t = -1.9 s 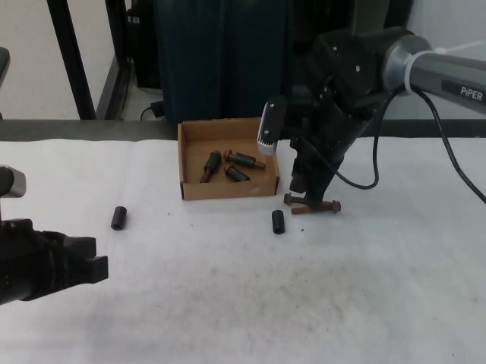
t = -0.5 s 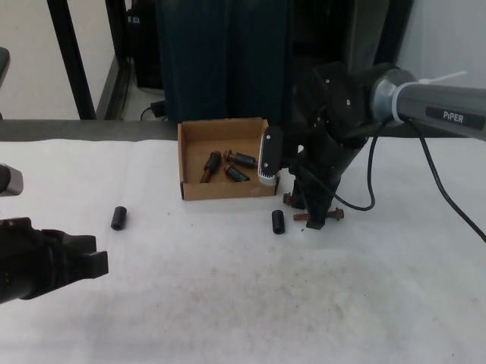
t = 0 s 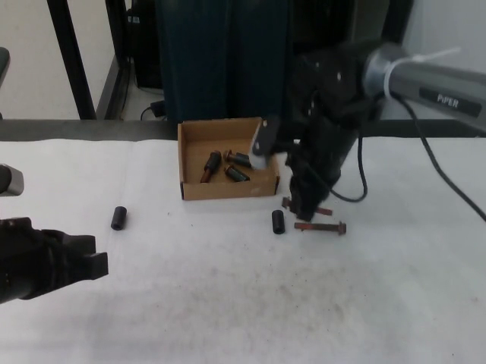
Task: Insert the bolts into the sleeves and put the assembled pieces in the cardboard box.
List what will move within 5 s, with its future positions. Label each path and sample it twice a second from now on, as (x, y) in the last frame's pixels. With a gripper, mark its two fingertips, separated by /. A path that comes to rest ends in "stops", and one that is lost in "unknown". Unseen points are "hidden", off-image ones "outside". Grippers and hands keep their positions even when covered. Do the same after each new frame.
rusty flange bolt: (307, 208) (304, 146) (323, 117) (342, 87) (350, 75) (350, 75) (339, 62) (320, 39) (301, 17) (295, 50) (290, 84)
robot's left gripper: (88, 246)/(88, 246) (68, 243)/(68, 243) (52, 219)/(62, 218) (78, 215)/(100, 213) (105, 220)/(126, 222) (111, 213)/(132, 216) (112, 216)/(125, 218) (122, 169)/(136, 170) (90, 53)/(106, 53) (72, 103)/(88, 110) (160, 159)/(175, 176)
robot's right gripper: (296, 202)/(297, 196) (294, 138)/(298, 133) (307, 93)/(311, 87) (337, 67)/(342, 61) (338, 67)/(342, 61) (338, 67)/(342, 61) (338, 68)/(343, 61) (338, 69)/(343, 63) outside outside (310, 96)/(316, 87)

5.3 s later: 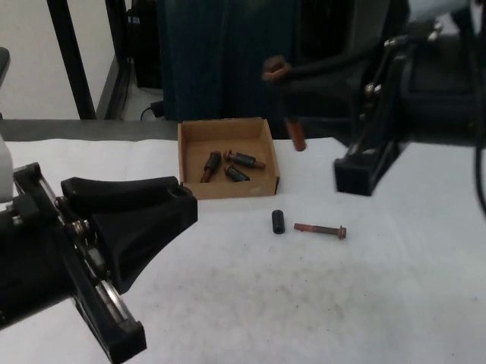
rusty flange bolt: (286, 104) (220, 119) (166, 137) (162, 155) (163, 153) (164, 152) (164, 151) (163, 154) (164, 164) (165, 195) (166, 226)
black cylindrical sleeve: (179, 202) (166, 210) (154, 214) (155, 208) (164, 216) (168, 218) (168, 215) (166, 211) (165, 208) (165, 212) (165, 219)
robot's left gripper: (168, 188)/(184, 205) (154, 216)/(171, 234) (144, 202)/(161, 217) (149, 195)/(165, 210) (157, 202)/(172, 218) (161, 200)/(175, 217) (160, 196)/(174, 213) (158, 191)/(173, 210) (158, 186)/(173, 205) (162, 190)/(176, 209) (167, 200)/(181, 220)
robot's right gripper: (272, 93)/(279, 85) (212, 98)/(219, 88) (157, 127)/(165, 114) (156, 145)/(164, 132) (156, 145)/(165, 131) (157, 143)/(166, 130) (157, 143)/(165, 130) (157, 144)/(165, 133) (156, 154)/(164, 144) (155, 163)/(165, 151) (141, 180)/(177, 139)

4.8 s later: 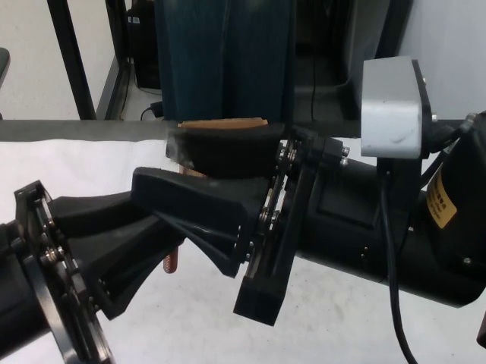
rusty flange bolt: (166, 225) (156, 211) hidden hidden hidden hidden (202, 162) stops
black cylindrical sleeve: (165, 218) (156, 204) hidden hidden hidden hidden (203, 159) hidden hidden (203, 159) hidden
robot's left gripper: (166, 198)/(180, 217) (156, 197)/(172, 213) (150, 119)/(168, 123) (193, 89)/(208, 88) (212, 147)/(225, 148) (202, 147)/(216, 148) (203, 123)/(229, 121) (255, 122)/(286, 121) (260, 183)/(289, 185) (269, 198)/(299, 203) (269, 214)/(298, 219)
robot's right gripper: (141, 180)/(177, 139) (142, 156)/(183, 105) (271, 46)/(322, 10) (355, 76)/(402, 47) (370, 101)/(416, 73) (372, 102)/(418, 74) (371, 98)/(418, 70) (384, 89)/(433, 60) (426, 127)/(478, 96) (428, 153)/(479, 122) (429, 153)/(480, 122)

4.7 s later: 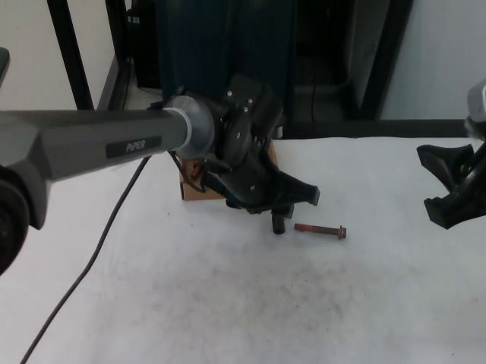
rusty flange bolt: (320, 231) (320, 231) (320, 231) (320, 231) (320, 231) (320, 231) (320, 231) (320, 231) (320, 227) (312, 226) (296, 257)
black cylindrical sleeve: (278, 222) (275, 223) (280, 213) hidden hidden (169, 210) (133, 204) (112, 206) (115, 206) (115, 203) (109, 210)
robot's left gripper: (266, 209)/(296, 214) (271, 218)/(296, 223) (282, 224)/(296, 227) (302, 144)/(316, 149) (247, 110)/(262, 118) (177, 170)/(194, 182) (110, 202)/(128, 208) (102, 198)/(120, 204) (106, 203)/(123, 208) (106, 198)/(124, 203) (104, 207)/(121, 212)
robot's right gripper: (429, 153)/(479, 122) (429, 153)/(481, 122) (449, 147)/outside (431, 185)/(475, 153) (400, 252)/(423, 211) (335, 279)/(343, 238) (334, 250)/(335, 213) (334, 245)/(334, 210) (336, 240)/(335, 214) (338, 234)/(338, 218) (273, 211)/(276, 207)

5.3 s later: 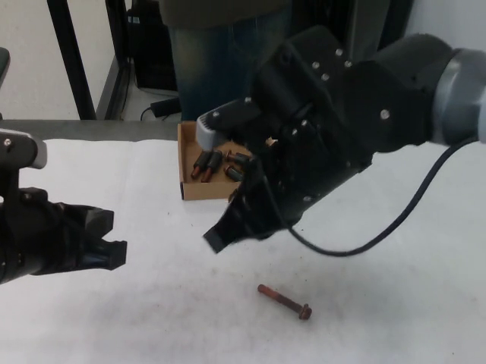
rusty flange bolt: (286, 302) (285, 304) (285, 304) (286, 302) (287, 299) (282, 306) (273, 320) (264, 334) (260, 331) stops
black cylindrical sleeve: (99, 219) (102, 222) (102, 222) (102, 222) (102, 222) (87, 224) (62, 226) (36, 228) (36, 218) stops
robot's left gripper: (90, 215)/(108, 219) (92, 219)/(109, 223) (93, 219)/(110, 223) (93, 219)/(110, 223) (93, 219)/(110, 223) (93, 219)/(110, 223) (43, 209)/(61, 210) (27, 225)/(45, 226) (25, 214)/(43, 215) stops
robot's right gripper: (231, 245)/(231, 245) (228, 278)/(235, 271) (275, 323)/(286, 299) (283, 326)/(293, 297) (294, 312)/(300, 293) (289, 284)/(292, 275) (253, 299)/(244, 292) (270, 326)/(261, 324) (274, 324)/(234, 305) (223, 305)/(208, 253) (206, 225)/(246, 200)

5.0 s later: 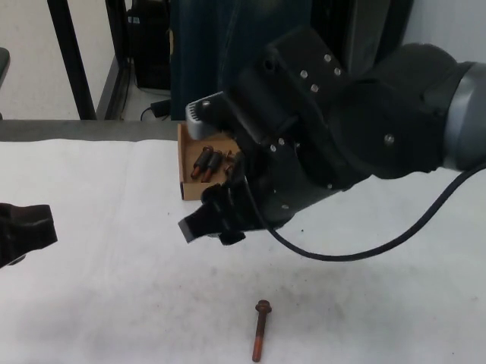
rusty flange bolt: (260, 331) (260, 331) (260, 331) (260, 331) (264, 332) (273, 327) (250, 261) (244, 108) (302, 114) (297, 176) (279, 176)
black cylindrical sleeve: (36, 221) (36, 221) (36, 221) (36, 221) (36, 221) (36, 221) (55, 209) (143, 163) (192, 209) (211, 260) (209, 243)
robot's left gripper: (26, 216)/(43, 214) (26, 216)/(43, 214) (26, 216)/(43, 214) (26, 216)/(43, 214) (26, 216)/(43, 214) (26, 216)/(43, 214) (42, 214)/(58, 212) (140, 152)/(155, 157) (172, 211)/(186, 222) (239, 286)/(250, 310) (241, 260)/(257, 287)
robot's right gripper: (206, 225)/(246, 200) (224, 270)/(270, 273) (246, 326)/(292, 331) (249, 332)/(294, 336) (254, 326)/(287, 328) (273, 328)/(282, 328) (238, 264)/(247, 261) (228, 109)/(238, 103) (336, 63)/(348, 56) (294, 163)/(302, 153) (277, 153)/(284, 144)

